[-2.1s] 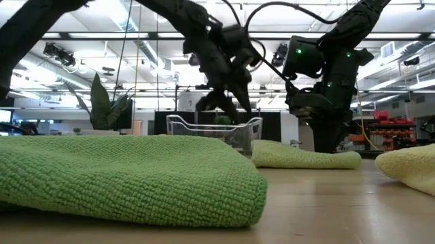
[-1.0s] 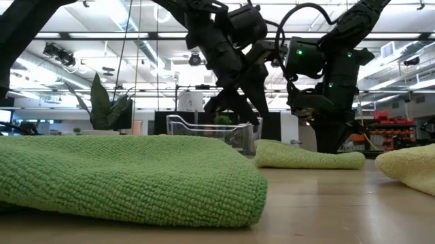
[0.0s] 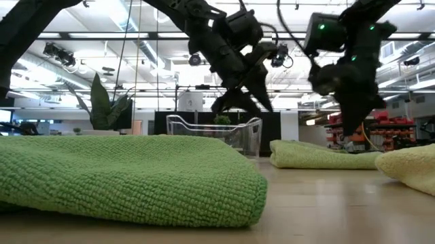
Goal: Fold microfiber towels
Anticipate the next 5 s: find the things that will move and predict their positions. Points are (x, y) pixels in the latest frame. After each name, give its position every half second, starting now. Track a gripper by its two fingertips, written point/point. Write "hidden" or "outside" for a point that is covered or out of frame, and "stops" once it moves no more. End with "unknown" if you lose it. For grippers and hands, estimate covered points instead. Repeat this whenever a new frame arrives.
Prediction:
light green folded towel: (328, 157) (328, 157) (328, 157) (328, 157) (328, 157) (328, 157) (328, 157) (328, 157) (328, 157) (330, 157) (340, 156)
robot's left gripper: (266, 117)/(274, 109) (274, 113)/(282, 104) (264, 125)/(272, 118) (260, 135)/(268, 129) (278, 131)/(288, 123) (281, 149)/(291, 141) (287, 138)/(296, 129) (263, 147)/(274, 140) (268, 150)/(278, 143) (266, 165)/(276, 158) (293, 166)/(302, 157)
robot's right gripper: (349, 135)/(350, 135) (357, 107)/(358, 108) (369, 96)/(370, 99) (365, 84)/(365, 87) stops

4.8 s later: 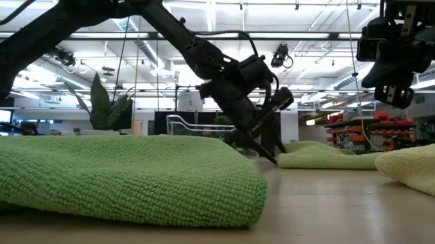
light green folded towel: (332, 157) (353, 153) (353, 156) (353, 156) (353, 156) (353, 156) (357, 155) (358, 155) (359, 155) (359, 155) (349, 155)
robot's left gripper: (278, 165)/(288, 157) (314, 145)/(321, 135) (303, 159)/(311, 150) (307, 161)/(318, 146) (300, 170)/(318, 150) (302, 172)/(320, 153) (314, 166)/(331, 145) (314, 166)/(331, 146) (317, 163)/(334, 142) stops
robot's right gripper: (363, 85)/(363, 86) (362, 84)/(362, 86) (362, 84)/(362, 86) (362, 84)/(362, 86) (362, 84)/(362, 86) (362, 84)/(362, 86) (360, 82)/(360, 83) (375, 99)/(376, 100) (405, 143)/(405, 143) (411, 161)/(411, 161) (390, 167)/(390, 167)

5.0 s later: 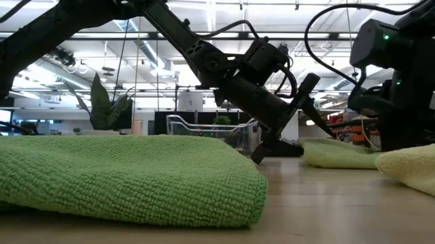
light green folded towel: (349, 155) (349, 155) (349, 154) (350, 147) (348, 135) (331, 122) (300, 101) (262, 103) (246, 106) (238, 116) (228, 132)
robot's left gripper: (318, 162)/(335, 141) (317, 160)/(330, 145) (322, 153)/(323, 151) (325, 148)/(326, 148) (335, 116)/(336, 115) (322, 92)/(322, 91) (296, 68)/(296, 67) (261, 80)/(262, 79) (239, 87)/(240, 87) (224, 96)/(225, 96) (223, 125)/(223, 125)
robot's right gripper: (390, 167)/(390, 167) (389, 167)/(389, 167) (382, 163)/(382, 163) (382, 124)/(382, 124) (361, 101)/(361, 101) (355, 91)/(355, 91) (355, 84)/(355, 84) (357, 81)/(358, 82) (359, 84)/(359, 85) (360, 90)/(360, 90) (360, 90)/(360, 90)

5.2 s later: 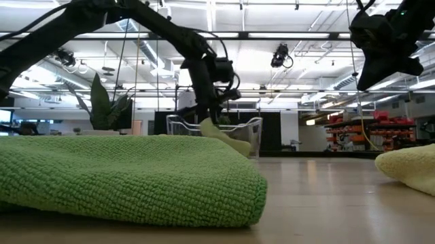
light green folded towel: (224, 140) (215, 144) (213, 144) (211, 144) stops
robot's left gripper: (216, 135)/(217, 134) (205, 143)/(209, 141) (195, 138)/(204, 136) (196, 136)/(206, 134) (194, 124)/(204, 123) (199, 124)/(207, 123) (197, 139)/(199, 139) (199, 150)/(201, 150) (202, 149)/(203, 149) (212, 109)/(214, 108) (208, 90)/(209, 89)

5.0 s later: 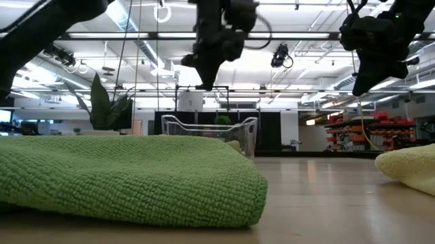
robot's left gripper: (208, 90)/(209, 89) (211, 72)/(213, 72) (212, 79)/(214, 80) (199, 54)/(201, 54) (184, 32)/(185, 32) (97, 46)/(99, 46) (48, 98)/(51, 99) (43, 125)/(47, 125) (60, 137)/(62, 137) (67, 150)/(68, 150) (84, 169)/(86, 169)
robot's right gripper: (356, 95)/(356, 96) (355, 93)/(355, 94) (355, 83)/(355, 83) (353, 68)/(353, 68) (350, 69)/(350, 69) (341, 68)/(341, 69) (340, 77)/(341, 78) (330, 90)/(330, 91) (317, 88)/(317, 88) (316, 87)/(316, 87) (313, 83)/(313, 84)

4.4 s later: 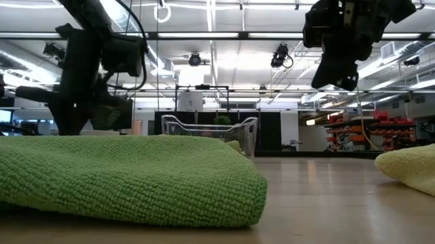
orange towel: hidden hidden hidden (235, 156) (283, 157) (287, 158) (291, 158) (299, 158) stops
robot's left gripper: (67, 146)/(69, 147) (80, 168)/(83, 169) (144, 164)/(145, 164) (219, 173)/(219, 173) (243, 175)/(244, 175) (251, 160)/(256, 158) (240, 141)/(245, 139) (160, 143)/(163, 143) (176, 168)/(180, 168) (169, 170)/(179, 165) (164, 169)/(167, 169)
robot's right gripper: (315, 86)/(315, 87) (315, 85)/(315, 86) (306, 90)/(306, 91) (314, 96)/(315, 97) (352, 132)/(352, 132) (353, 145)/(353, 145) (366, 166)/(366, 166) (379, 156)/(379, 156) (363, 134)/(363, 135) (361, 123)/(360, 125) (358, 124)/(357, 125)

